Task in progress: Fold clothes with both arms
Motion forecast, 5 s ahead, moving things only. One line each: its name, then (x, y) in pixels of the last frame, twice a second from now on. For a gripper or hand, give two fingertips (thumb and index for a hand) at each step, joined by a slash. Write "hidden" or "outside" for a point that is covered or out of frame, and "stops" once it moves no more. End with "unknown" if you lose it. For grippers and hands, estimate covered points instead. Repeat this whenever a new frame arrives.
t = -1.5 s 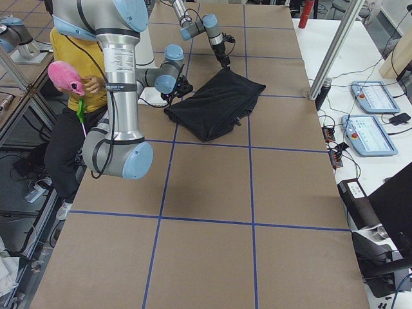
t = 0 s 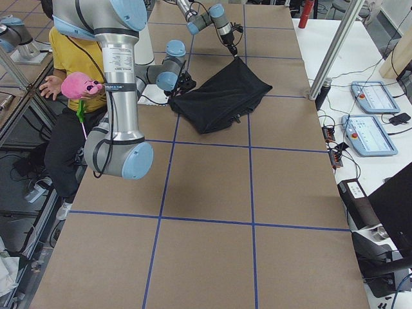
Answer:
black shirt: (222, 97) (235, 94) (243, 93) (246, 94) stops
pink plush toy: (80, 86) (74, 89) (68, 90) (63, 88) (60, 88) (59, 88) (57, 88) (55, 87) (53, 87) (57, 86) (56, 85)
hand on the left: (40, 88)/(42, 95) (53, 85)/(57, 96) outside outside outside (57, 93)/(63, 100) (55, 93)/(63, 100) (53, 94)/(60, 100) stops
hand on the right: (87, 91)/(80, 95) (83, 87)/(75, 96) (77, 84)/(68, 92) (69, 80)/(60, 85) (63, 75)/(54, 78) (59, 68)/(50, 71) (63, 70)/(54, 73) stops
robot's left gripper: (236, 60)/(236, 60) (266, 62)/(266, 62) (285, 66)/(286, 66) (280, 59)/(283, 61) (273, 56)/(277, 58) (272, 57)/(276, 58) (271, 56)/(276, 58) (270, 57)/(275, 58) (270, 57)/(275, 58) (270, 57)/(275, 58) (248, 54)/(253, 53)
robot's right gripper: (185, 90)/(171, 98) (189, 88)/(175, 96) (195, 86)/(181, 94) (201, 87)/(188, 95) (205, 95)/(193, 102) (209, 101)/(198, 109) (212, 103)/(201, 111) (213, 104)/(205, 111) (212, 105)/(208, 108) (211, 103)/(210, 104) (209, 101)/(208, 102)

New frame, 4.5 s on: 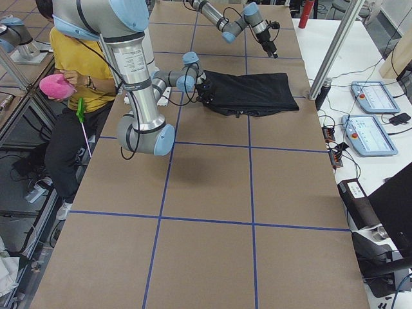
black shirt: (248, 94) (246, 96) (244, 98) (243, 98) (243, 98) (243, 98) (243, 98) (243, 98) (243, 98) (243, 98) (239, 99)
pink plush toy: (57, 86) (56, 85) (56, 84) (55, 83) (54, 81) (54, 81) (55, 81) (57, 79) (61, 74) (62, 72) (53, 71)
hand on the left: (50, 95)/(59, 100) (50, 94)/(58, 99) (49, 92)/(58, 98) (48, 90)/(57, 97) (47, 89)/(55, 96) (47, 90)/(54, 96) (49, 94)/(57, 99) (52, 92)/(63, 95) (57, 87)/(71, 88) (52, 80)/(65, 86) (39, 61)/(47, 70)
hand on the right: (62, 70)/(59, 74) (62, 71)/(56, 74) (61, 71)/(54, 73) (58, 69)/(50, 70) (54, 66)/(46, 65) (53, 64)/(44, 60) (57, 61)/(49, 58) (61, 58)/(54, 56) (66, 54)/(59, 55) (75, 56)/(67, 61) (71, 65)/(63, 70)
robot's left gripper: (270, 57)/(275, 58) (247, 54)/(252, 53) (212, 63)/(218, 61) (198, 71)/(204, 71) (191, 74)/(197, 75) (190, 76)/(195, 76) (191, 76)/(196, 76) (193, 75)/(197, 76) (193, 77)/(197, 77) (195, 77)/(196, 77) (193, 64)/(193, 64)
robot's right gripper: (211, 103)/(210, 104) (208, 101)/(208, 102) (204, 102)/(203, 103) (202, 103)/(201, 103) (202, 103)/(201, 103) (202, 103)/(201, 103) (202, 103)/(201, 103) (202, 103)/(201, 103) (202, 103)/(201, 103) (202, 102)/(201, 103) (190, 99)/(190, 99)

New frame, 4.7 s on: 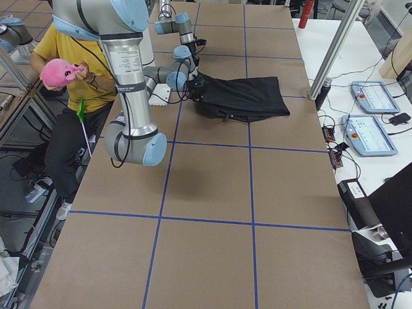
pink plush toy: (60, 73) (49, 70) (39, 67) (36, 68) (37, 71) (38, 74) (38, 74) (38, 75) (41, 79) (43, 83) (58, 96)
hand on the left: (41, 77)/(51, 89) (38, 55)/(45, 61) (34, 32)/(39, 34) (34, 24)/(38, 23) (36, 23)/(40, 21) (38, 22)/(41, 19) (39, 17)/(42, 14) (44, 16)/(46, 13) (58, 26)/(61, 25) (73, 37)/(76, 37) (52, 84)/(56, 94)
hand on the right: (81, 63)/(73, 69) (66, 66)/(58, 70) (52, 69)/(44, 71) (47, 71)/(39, 73) (47, 72)/(39, 74) (48, 74)/(40, 76) (48, 77)/(41, 79) (50, 80)/(42, 82) (52, 82)/(44, 84) (54, 84)/(46, 85) (70, 94)/(66, 101)
robot's left gripper: (195, 74)/(196, 74) (192, 60)/(192, 60) (211, 53)/(211, 53) (241, 59)/(241, 59) (261, 69)/(265, 69) (266, 63)/(274, 63) (265, 60)/(272, 60) (261, 53)/(267, 52) (256, 47)/(262, 45) (254, 44)/(259, 41) (253, 43)/(258, 40)
robot's right gripper: (200, 102)/(200, 102) (186, 96)/(185, 96) (197, 90)/(196, 91) (228, 94)/(228, 95) (262, 102)/(258, 105) (277, 98)/(266, 107) (255, 94)/(245, 104) (235, 98)/(229, 105) (232, 105)/(232, 105) (240, 107)/(240, 107) (254, 109)/(254, 109)

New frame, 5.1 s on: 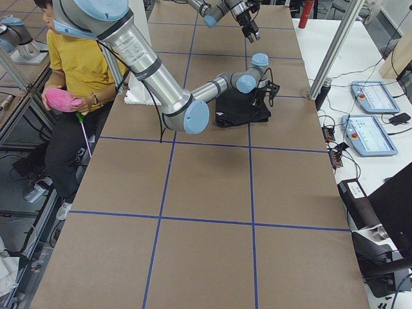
pink plush toy: (62, 100) (69, 108) (76, 115) (80, 116) (82, 112) (84, 109) (82, 105) (81, 101) (83, 99) (85, 97) (81, 90)
hand on the left: (44, 97)/(50, 109) (52, 102)/(56, 113) (60, 108)/(63, 117) outside outside outside outside outside outside outside outside
hand on the right: (75, 97)/(71, 106) (82, 104)/(78, 114) (89, 111)/(86, 122) (92, 111)/(88, 123) (92, 108)/(87, 121) (92, 105)/(86, 118) (91, 100)/(85, 111) (91, 97)/(85, 107) (95, 98)/(88, 109) (98, 98)/(91, 111) (91, 105)/(85, 116)
robot's left gripper: (252, 43)/(258, 40) (251, 42)/(257, 40) (251, 42)/(255, 40) (249, 35)/(249, 37) (244, 15)/(239, 20) (235, 3)/(230, 8) outside/(229, 5) outside/(226, 5) stops
robot's right gripper: (257, 110)/(257, 110) (275, 110)/(275, 110) (281, 109)/(281, 109) (278, 132)/(275, 139) (263, 160)/(262, 179) (241, 190)/(243, 211) (231, 197)/(232, 219) (222, 189)/(222, 211) (220, 188)/(220, 209) stops

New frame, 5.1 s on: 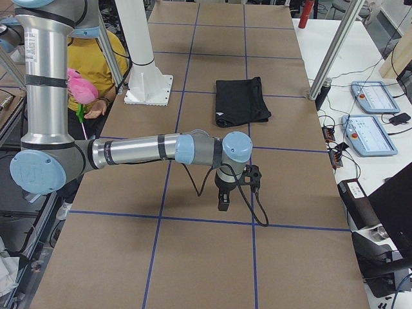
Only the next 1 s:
hand on the right: (89, 106)/(84, 117) (89, 99)/(84, 110) (89, 92)/(84, 104)

